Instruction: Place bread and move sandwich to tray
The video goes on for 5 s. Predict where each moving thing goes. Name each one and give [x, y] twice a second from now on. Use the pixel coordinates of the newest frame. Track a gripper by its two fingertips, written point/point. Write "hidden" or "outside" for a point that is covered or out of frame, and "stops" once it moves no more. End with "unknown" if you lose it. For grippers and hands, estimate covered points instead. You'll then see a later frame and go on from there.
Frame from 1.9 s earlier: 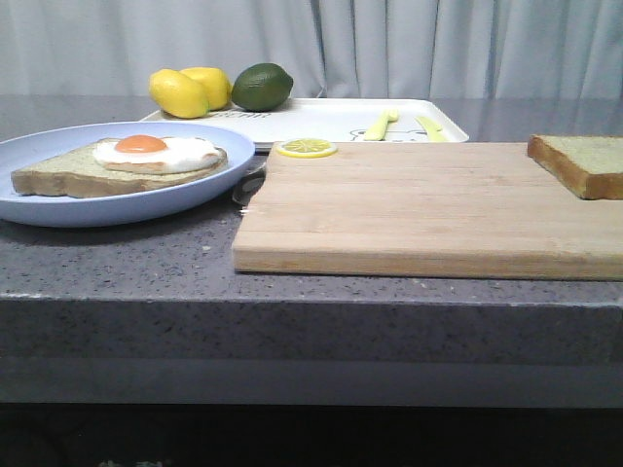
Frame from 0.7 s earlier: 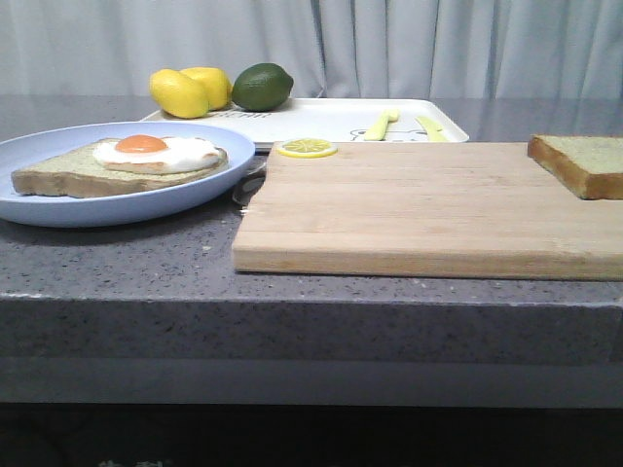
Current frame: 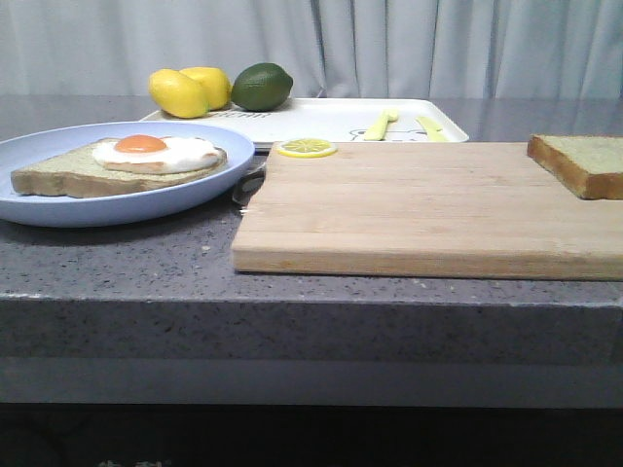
plain bread slice: [596, 165] [596, 165] [596, 165] [596, 165] [596, 165] [596, 165] [593, 164] [577, 95] hidden hidden hidden

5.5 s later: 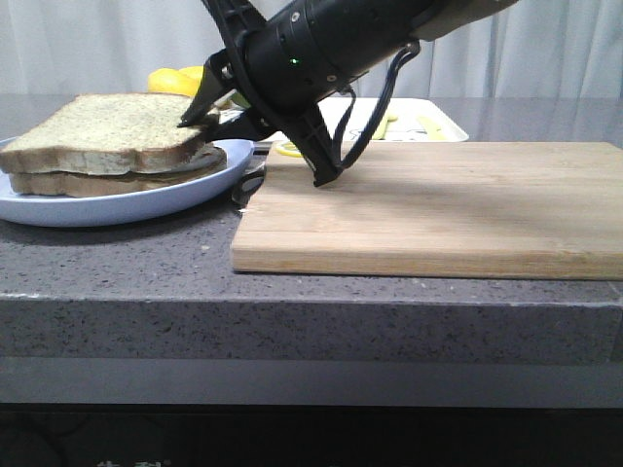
plain bread slice: [108, 133] [109, 135] [109, 135] [109, 135] [109, 135] [109, 135] [109, 135] [109, 135] [109, 135] [90, 133] [85, 83]
light blue plate: [109, 174] [109, 174] [109, 174] [109, 174] [109, 174] [109, 174] [109, 174] [109, 174] [109, 174] [88, 172] [81, 118]
bread slice with egg: [118, 171] [118, 171] [118, 171] [118, 171] [118, 171] [118, 171] [118, 171] [118, 171] [118, 171] [97, 170] [88, 119]
fried egg: [158, 154] [158, 154] [158, 154] [158, 154] [158, 154] [158, 154] [158, 154] [158, 154] [158, 154] [137, 153] [128, 107]
right gripper: [180, 125]/[202, 139] [215, 32]/[246, 71] [366, 0]/[386, 27] outside outside outside outside outside outside outside outside

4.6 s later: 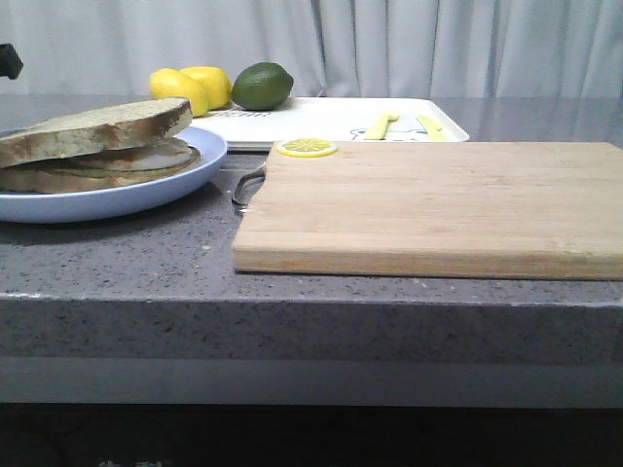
plain bread slice: [86, 132] [85, 71] [163, 65] [240, 60] [265, 67] [277, 79] [282, 85] stops
light blue plate: [83, 171] [82, 105] [158, 97] [235, 89] [261, 96] [275, 106] [279, 114] stops
bread slice with egg: [92, 169] [87, 106] [165, 96] [242, 86] [268, 92] [281, 103] [285, 110] stops
fried egg: [131, 153] [128, 95] [199, 86] [269, 76] [293, 82] [305, 93] [308, 102] stops
left gripper: outside outside outside [181, 85]/[170, 91] [192, 96]/[180, 102] [207, 109]/[192, 115] [206, 80]/[187, 94] [182, 19]/[170, 28] outside outside outside

